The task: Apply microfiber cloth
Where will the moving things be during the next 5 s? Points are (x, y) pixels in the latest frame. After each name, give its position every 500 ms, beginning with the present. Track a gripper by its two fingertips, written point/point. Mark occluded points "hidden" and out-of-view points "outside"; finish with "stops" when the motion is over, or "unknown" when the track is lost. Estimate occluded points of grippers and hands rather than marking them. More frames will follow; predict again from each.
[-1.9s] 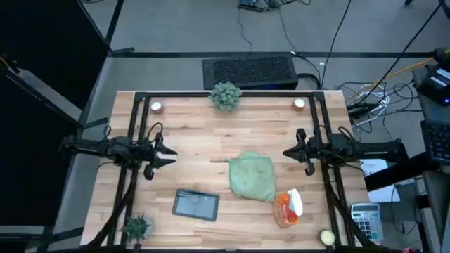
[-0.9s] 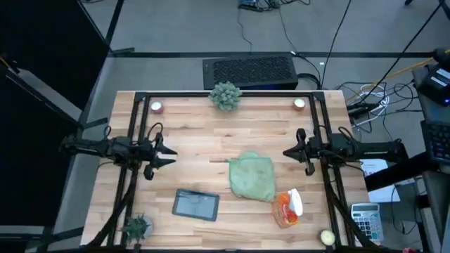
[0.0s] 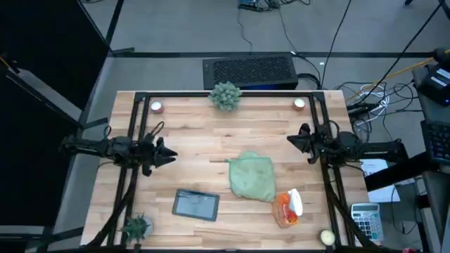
left gripper: (178, 154)/(176, 160) (178, 152)/(176, 158) (177, 154)/(176, 160) (177, 162)/(176, 169) (175, 177)/(174, 184) (176, 188)/(173, 195) (180, 195)/(176, 202) (185, 197)/(181, 206) (187, 199)/(184, 209) (191, 199)/(187, 211) (192, 199)/(188, 212)
right gripper: (287, 137)/(287, 139) (271, 127)/(271, 129) (231, 143)/(231, 145) (219, 181)/(220, 183) (219, 195)/(220, 198) (218, 200)/(219, 204) (215, 193)/(217, 197) (217, 198)/(220, 205) (215, 204)/(219, 212) stops

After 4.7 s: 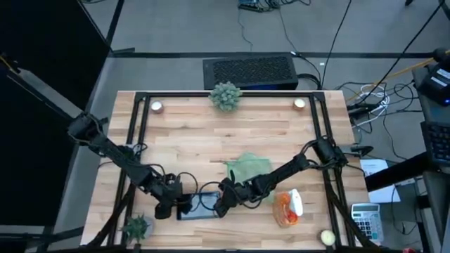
dark tablet: (199, 206) (199, 206) (198, 204) (199, 200) (207, 205) (207, 212) (208, 212) (209, 211) (214, 209) (222, 195) (231, 177)
left gripper: (192, 199)/(188, 212) (192, 199)/(188, 212) (194, 197)/(191, 209) (196, 193)/(191, 207) (198, 194)/(193, 207) (197, 198)/(190, 212) (201, 211)/(196, 222) (205, 213)/(201, 221) (208, 203)/(206, 214) (204, 187)/(202, 197) (198, 168)/(196, 178)
right gripper: (214, 205)/(219, 214) (214, 206)/(219, 214) (211, 202)/(217, 212) (209, 197)/(216, 207) (215, 199)/(222, 210) (218, 203)/(225, 216) (216, 202)/(224, 214) (215, 202)/(223, 213) (214, 201)/(218, 208) (222, 191)/(225, 195) (233, 177)/(235, 181)

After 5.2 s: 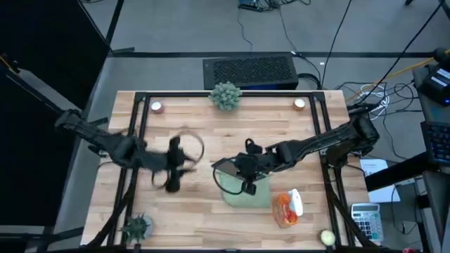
dark tablet: (235, 170) (239, 168) (243, 165) (246, 163) (245, 171) (244, 184) (245, 195) (242, 189) (233, 185) (228, 189) (226, 190)
green microfiber cloth: (246, 185) (246, 185) (246, 185) (246, 185) (246, 185) (246, 184) (245, 183) (239, 179) (233, 174) (232, 174) (230, 173)
orange spray bottle: (288, 208) (288, 208) (288, 208) (288, 208) (288, 208) (284, 208) (274, 209) (265, 205) (258, 198) stops
left gripper: (195, 160)/(194, 171) (221, 155)/(221, 165) (245, 161)/(245, 168) (244, 162)/(243, 166) (240, 169)/(239, 173) (238, 182)/(237, 185) (240, 193)/(238, 196) (236, 187)/(234, 190) (228, 183)/(226, 186) (222, 188)/(221, 191) (219, 189)/(218, 193)
right gripper: (238, 172)/(239, 176) (241, 169)/(243, 173) (247, 165)/(248, 169) (274, 159)/(277, 169) (305, 173)/(308, 186) (300, 201)/(302, 215) (278, 207)/(281, 222) (268, 199)/(272, 216) (263, 193)/(268, 209) (261, 190)/(265, 203) (267, 190)/(269, 200)

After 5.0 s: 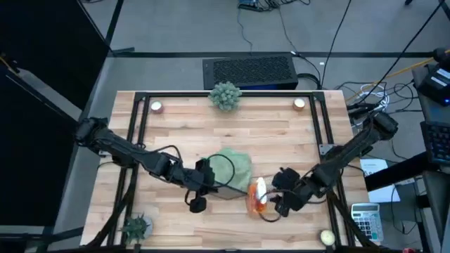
dark tablet: (226, 190) (224, 185) (225, 181) (230, 164) (235, 160) (241, 161) (246, 161) (250, 160) stops
orange spray bottle: (257, 197) (257, 197) (257, 197) (257, 197) (256, 198) (256, 199) (255, 199) (256, 198) (257, 200) (261, 204) (269, 199)
left gripper: (219, 189)/(218, 193) (216, 183)/(214, 186) (217, 179)/(216, 183) (224, 163)/(222, 167) (228, 158)/(227, 162) (233, 160)/(232, 163) (238, 160)/(236, 163) (243, 159)/(241, 163) stops
right gripper: (267, 190)/(269, 200) (283, 190)/(278, 202) (283, 187)/(277, 205) (274, 186)/(271, 207) (263, 178)/(263, 202) (255, 178)/(253, 201) (252, 180)/(250, 200) (252, 183)/(251, 198) (253, 184)/(252, 198) (259, 182)/(259, 202) (266, 185)/(265, 202)

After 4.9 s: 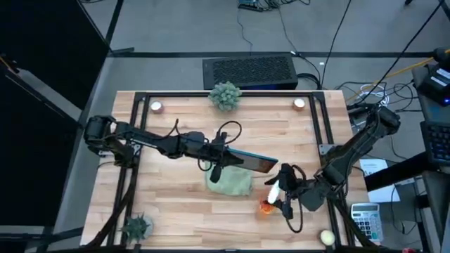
dark tablet: (252, 160) (252, 161) (250, 162) (240, 168) (231, 173) (224, 178) (223, 180) (223, 181) (222, 179) (219, 174) (215, 169)
green microfiber cloth: (229, 172) (229, 172) (229, 172) (229, 172) (229, 172) (229, 172) (229, 172) (229, 172) (232, 176) (237, 184) (243, 193)
orange spray bottle: (269, 200) (272, 199) (276, 200) (272, 193) (268, 186) (264, 180) (264, 175) (266, 157) (267, 141) stops
left gripper: (245, 160)/(243, 163) (245, 160)/(243, 163) (243, 161)/(241, 164) (234, 166)/(232, 170) (225, 172)/(223, 175) (217, 177)/(216, 180) (217, 178)/(216, 181) (217, 179)/(216, 182) (216, 177)/(215, 180) (213, 173)/(212, 177) (210, 169)/(210, 173)
right gripper: (264, 183)/(264, 201) (274, 189)/(272, 205) (280, 190)/(278, 202) (279, 189)/(274, 200) (278, 189)/(269, 198) (275, 189)/(264, 198) (263, 195)/(255, 208) (263, 180)/(254, 194) (266, 170)/(256, 181) (261, 188)/(255, 195) (256, 205)/(254, 209)

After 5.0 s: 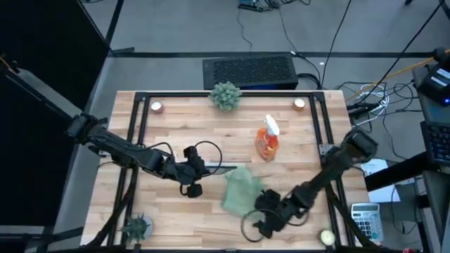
dark tablet: (215, 169) (220, 170) (224, 171) (228, 172) (229, 172) (230, 173) (231, 172) (229, 174) (232, 178) (226, 173) (224, 171)
green microfiber cloth: (243, 193) (244, 194) (244, 196) (243, 195) (238, 184) (233, 174) (245, 180) (230, 181) (247, 184) (231, 174) (224, 171)
left gripper: (210, 169)/(210, 173) (214, 170)/(214, 174) (218, 171)/(218, 175) (222, 172)/(221, 176) (222, 173)/(222, 176) (223, 173)/(222, 176) (224, 172)/(224, 176) (222, 174)/(221, 177) (225, 176)/(224, 179) (220, 172)/(219, 175) (218, 170)/(218, 173)
right gripper: (256, 205)/(254, 209) (254, 203)/(252, 208) (252, 202)/(251, 207) (250, 198)/(248, 204) (243, 187)/(242, 192) (236, 176)/(235, 181) (250, 181)/(248, 186) (233, 183)/(231, 187) (252, 187)/(250, 191) (235, 176)/(233, 182) (229, 173)/(227, 178)

